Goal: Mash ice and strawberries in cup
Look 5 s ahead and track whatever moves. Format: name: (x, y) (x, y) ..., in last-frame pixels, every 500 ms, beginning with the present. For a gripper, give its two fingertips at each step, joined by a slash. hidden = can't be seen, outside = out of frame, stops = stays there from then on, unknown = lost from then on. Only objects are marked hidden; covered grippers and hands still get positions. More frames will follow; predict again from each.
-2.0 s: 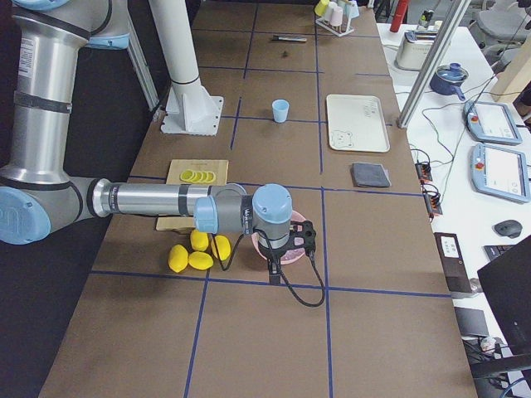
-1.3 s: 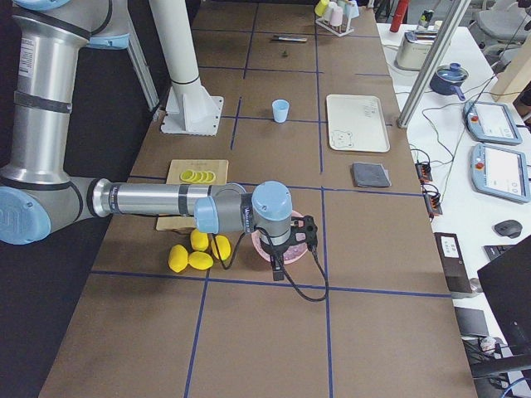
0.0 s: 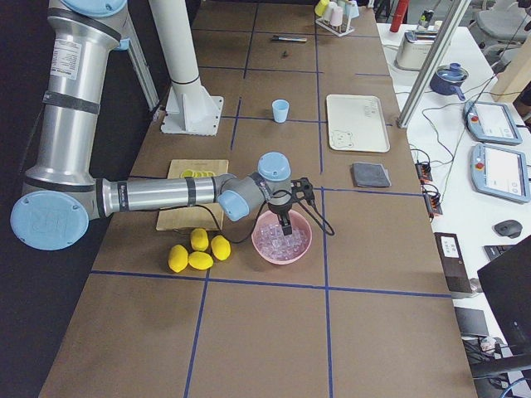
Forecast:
clear ice cube: (285, 238) (285, 238) (285, 233) (293, 218) (303, 201) (310, 179) (307, 142) (294, 112) (283, 97) hidden hidden
robot's right gripper: (279, 211)/(286, 232) (277, 219)/(284, 237) (280, 222)/(285, 233) (281, 225)/(284, 231) (293, 210)/(295, 216) (312, 172)/(313, 177) (309, 129)/(309, 134) (292, 99)/(292, 103) (286, 96)/(285, 100) (284, 100)/(283, 103) (280, 96)/(279, 106)

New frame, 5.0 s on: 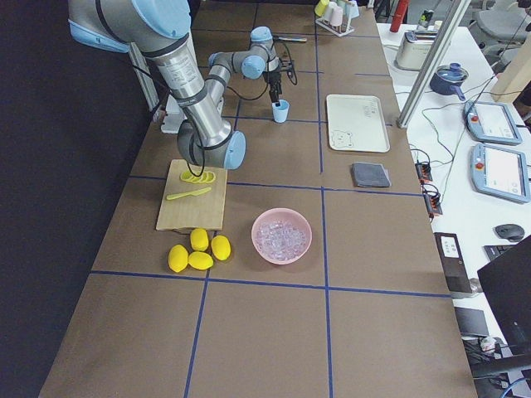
clear ice cube: (280, 248) (280, 248) (280, 248) (280, 248) (280, 248) (280, 248) (280, 248) (280, 248) (282, 237) (292, 205) (295, 168)
robot's right gripper: (281, 95)/(279, 106) (292, 103)/(291, 116) (300, 130)/(303, 144) (292, 165)/(298, 183) (275, 209)/(284, 230) (272, 230)/(281, 250) (273, 235)/(280, 253) (274, 239)/(279, 250) (277, 236)/(279, 242) (291, 194)/(293, 199) (297, 146)/(298, 150)

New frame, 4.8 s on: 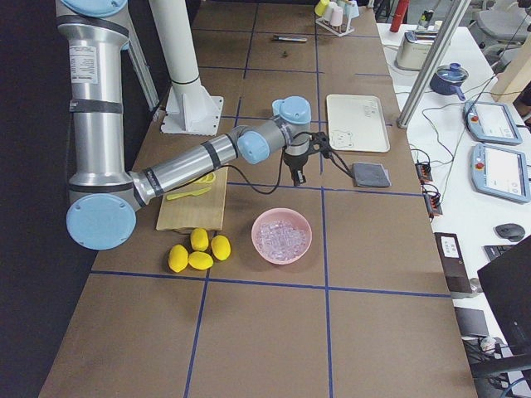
clear ice cube: (299, 183) (292, 153) (286, 123) (280, 99) hidden hidden hidden hidden hidden hidden hidden
robot's right gripper: (297, 167)/(299, 172) (294, 124)/(295, 128) (286, 99)/(286, 103) (280, 98)/(280, 101) (278, 98)/(278, 104) (281, 93)/(280, 105) (295, 115)/(297, 128) (297, 161)/(303, 180) (285, 196)/(293, 217) (281, 216)/(288, 237) (284, 228)/(290, 247)

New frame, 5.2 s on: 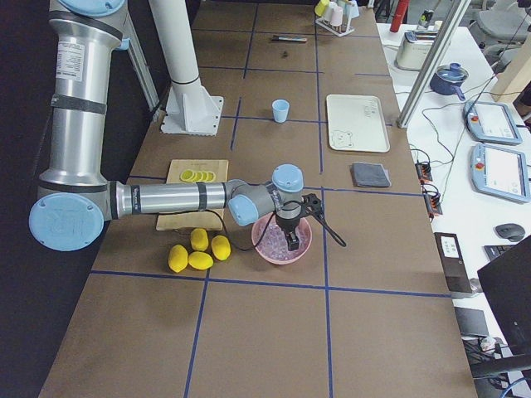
clear ice cube: (295, 250) (295, 250) (296, 244) (297, 238) (305, 193) (296, 151) (287, 108) hidden hidden hidden hidden
robot's right gripper: (286, 231)/(292, 249) (288, 235)/(294, 251) (289, 238)/(292, 247) (294, 229)/(296, 235) (305, 187)/(307, 193) (298, 139)/(299, 144) (289, 103)/(289, 107) (283, 98)/(282, 102) (279, 95)/(278, 107) (291, 104)/(291, 117) (310, 138)/(315, 154)

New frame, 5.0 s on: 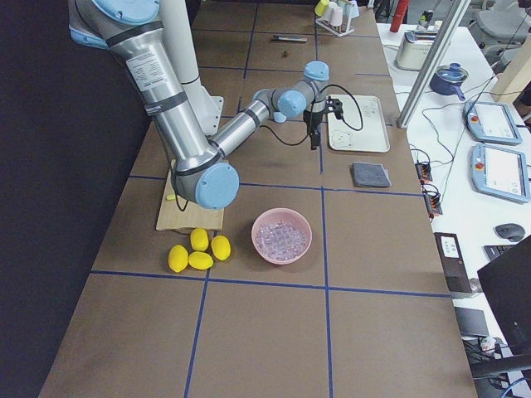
robot's left gripper: outside outside outside outside (299, 9)/(295, 15) (293, 30)/(291, 37) (289, 43)/(287, 51) (289, 48)/(287, 55) (290, 50)/(288, 55) (290, 52)/(289, 55) (294, 52)/(293, 55)
robot's right gripper: (310, 142)/(316, 158) (303, 194)/(313, 215) (277, 241)/(283, 269) (267, 249)/(269, 279) stops

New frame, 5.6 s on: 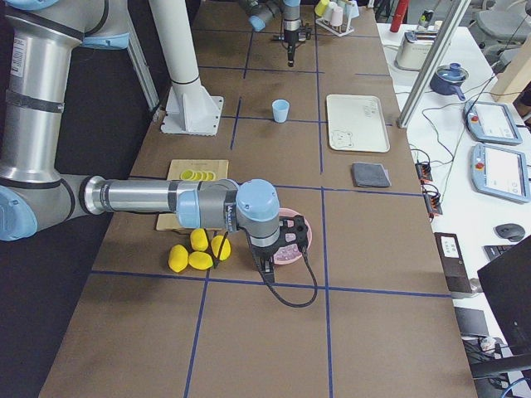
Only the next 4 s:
small strawberry: (290, 66) (286, 78) (281, 91) (277, 101) hidden hidden hidden hidden hidden
robot's left gripper: (290, 72)/(290, 76) (280, 86)/(280, 90) (278, 93)/(278, 97) (278, 93)/(279, 99) (281, 87)/(283, 96) (291, 63)/(289, 72) (298, 26)/(294, 34) (294, 9)/(290, 17) (297, 15)/(295, 22)

